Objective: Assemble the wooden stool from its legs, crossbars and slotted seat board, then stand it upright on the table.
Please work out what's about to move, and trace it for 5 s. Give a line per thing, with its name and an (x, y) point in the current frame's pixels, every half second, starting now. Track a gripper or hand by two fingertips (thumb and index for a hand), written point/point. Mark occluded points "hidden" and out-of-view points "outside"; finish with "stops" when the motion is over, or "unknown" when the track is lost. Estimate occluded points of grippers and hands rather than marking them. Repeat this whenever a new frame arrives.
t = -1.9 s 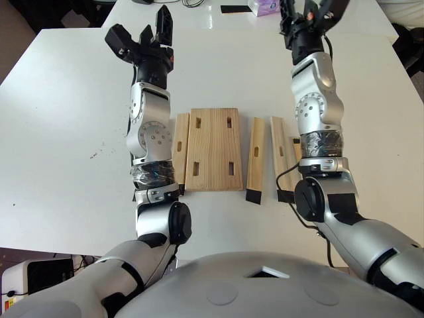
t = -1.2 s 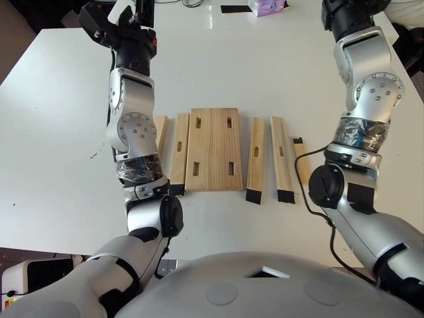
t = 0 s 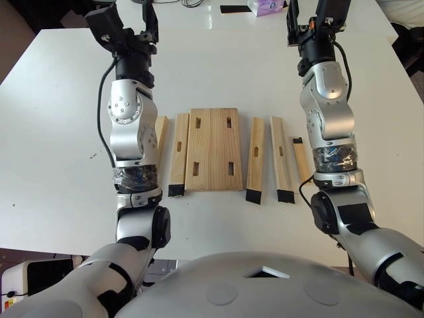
short wooden crossbar: hidden hidden hidden hidden (140, 152) (140, 152) (140, 152) (140, 152) (142, 152) (142, 152) (139, 124)
left gripper: (114, 3)/(148, 0) (134, 19)/(167, 18) (131, 58)/(161, 59) (128, 97)/(155, 100) (125, 135)/(148, 141) (123, 138)/(147, 144) (122, 141)/(145, 148) (122, 147)/(145, 154) (129, 150)/(150, 157) (131, 154)/(150, 159) (131, 131)/(143, 134)
right gripper: (293, 0)/(327, 0) (295, 4)/(327, 5) (313, 18)/(345, 21) (331, 33)/(363, 36) (350, 47)/(380, 52) (348, 47)/(380, 51) (347, 47)/(379, 49) (345, 51)/(377, 52) (342, 55)/(374, 56) (342, 60)/(374, 61) (334, 54)/(364, 57)
human hand: outside outside outside outside outside outside (394, 25)/(394, 45) (391, 20)/(397, 37) (391, 21)/(397, 34) outside outside

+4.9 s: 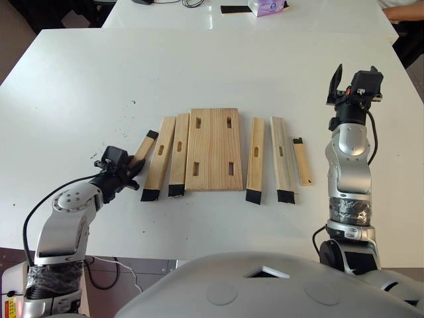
short wooden crossbar: (142, 150) (128, 17) (208, 17) (245, 31) (249, 36) (245, 46) (257, 48) (290, 111) (291, 124) (292, 137) (291, 137)
left gripper: (133, 156)/(145, 160) (120, 29)/(135, 29) (197, 23)/(211, 30) (232, 39)/(242, 55) (234, 45)/(244, 63) (233, 56)/(243, 72) (227, 52)/(236, 72) (190, 38)/(215, 38) (192, 41)/(216, 39) (193, 45)/(217, 40) (194, 46)/(217, 41)
right gripper: (341, 64)/(372, 66) (303, 17)/(329, 22) (271, 3)/(281, 4) (260, 9)/(265, 0) (253, 15)/(257, 0) (246, 26)/(244, 13) (256, 36)/(256, 24) (286, 112)/(286, 99) (287, 126)/(287, 113) (288, 139)/(288, 127) (287, 139)/(287, 127)

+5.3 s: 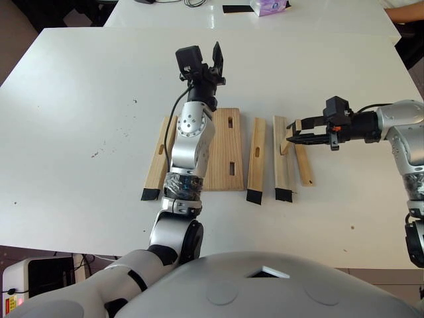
short wooden crossbar: (290, 137) (289, 133) (288, 132) (291, 129) (295, 127) (298, 130) (298, 130) (298, 130) (297, 129) (289, 126) (285, 125)
pale slotted wooden leg: (282, 159) (282, 154) (282, 153) (283, 151) (283, 149) (284, 151) (284, 151) (284, 151) (284, 150) (282, 147) (280, 145)
left gripper: (195, 46)/(218, 42) (198, 46)/(221, 42) (200, 45)/(223, 41) (201, 45)/(222, 41) (198, 45)/(218, 40) (193, 45)/(213, 40) (199, 48)/(219, 44) (201, 46)/(221, 42) (196, 43)/(216, 38) (191, 42)/(211, 36) (186, 40)/(206, 34)
right gripper: (286, 139)/(286, 127) (283, 135)/(284, 123) (282, 134)/(284, 122) (284, 129)/(287, 118) (290, 114)/(296, 99) (299, 84)/(307, 66) (275, 95)/(284, 82) (272, 84)/(282, 69) (277, 76)/(286, 53) (271, 152)/(276, 135) (272, 175)/(280, 160)

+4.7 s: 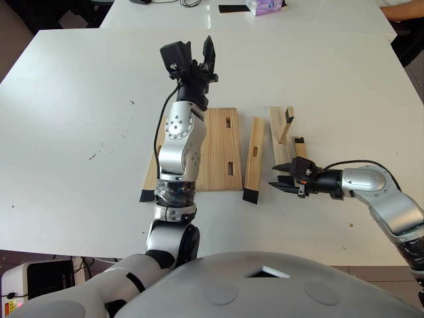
short wooden crossbar: (286, 125) (284, 125) (282, 125) hidden hidden hidden (255, 2) (259, 4) (255, 6) (235, 59) (213, 125)
pale slotted wooden leg: (281, 146) (280, 145) (280, 147) (280, 92) (280, 33) (275, 8) (258, 26) (246, 42) (238, 42) (192, 74) (157, 122)
short wooden crossbar: (303, 161) (306, 160) (308, 159) (310, 158) stops
left gripper: (189, 41)/(209, 35) (185, 40)/(204, 33) (181, 40)/(201, 33) (165, 24)/(186, 20) (149, 7)/(171, 6) (160, 0)/(183, 0) (190, 0)/(213, 0) (201, 0)/(224, 0) (198, 0)/(222, 0) (189, 49)/(201, 61) (178, 110)/(179, 131)
right gripper: (268, 183)/(272, 168) (274, 170)/(286, 154) (276, 167)/(293, 150) (273, 107)/(290, 97) (271, 43)/(287, 40) (269, 19)/(285, 7) (265, 50)/(275, 27) (262, 75)/(267, 48) (261, 80)/(264, 52) (284, 92)/(292, 70) (311, 95)/(325, 78)

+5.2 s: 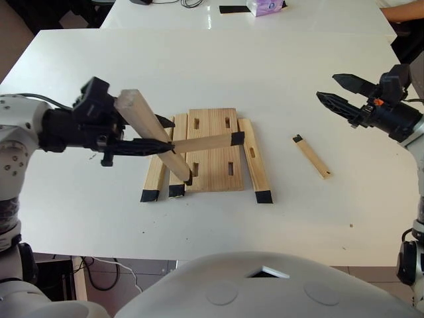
short wooden crossbar: (207, 142) (215, 140) (213, 135) (215, 142) (218, 148) (221, 148) (223, 143) stops
slotted wooden seat board: (214, 150) (214, 148) (212, 145) (212, 144) (214, 144) (218, 144) (221, 141) stops
pale slotted wooden leg: (154, 136) (166, 134) (167, 129) (170, 136) (172, 141) (176, 142) (179, 139) stops
left gripper: (175, 125)/(174, 146) (185, 124)/(185, 145) (185, 119)/(185, 139) (188, 127)/(187, 148) (191, 133)/(190, 155) (195, 134)/(194, 155) (190, 131)/(192, 154) (173, 134)/(182, 151) (149, 142)/(168, 146) (145, 155)/(166, 158) (142, 158)/(163, 163)
right gripper: (317, 93)/(333, 76) (308, 93)/(323, 76) (301, 98)/(315, 81) (292, 101)/(305, 84) (283, 104)/(295, 88) (277, 107)/(289, 91) (281, 106)/(294, 91) (287, 106)/(301, 93) (289, 110)/(305, 100) (291, 118)/(306, 109) (287, 121)/(304, 115)

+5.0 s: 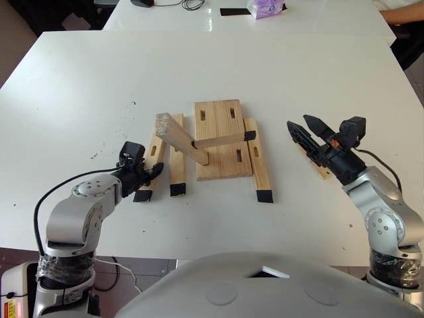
slotted wooden leg: (152, 158) (122, 106) (85, 28) hidden hidden (248, 25) (249, 22) (251, 19) (262, 26) (311, 78) (296, 117)
left gripper: (142, 158)/(163, 163) (114, 114)/(134, 116) (79, 45)/(101, 43) outside outside (231, 21)/(244, 53) (228, 22)/(241, 54) (224, 24)/(238, 55) (196, 22)/(210, 47) (69, 9)/(88, 0) (75, 38)/(89, 21)
right gripper: (287, 121)/(303, 115) (298, 94)/(317, 90) (316, 48)/(339, 45) outside outside (285, 0)/(291, 0) (284, 0)/(290, 0) (283, 0)/(289, 0) (285, 12)/(290, 9) (299, 75)/(301, 56) (284, 119)/(282, 99)

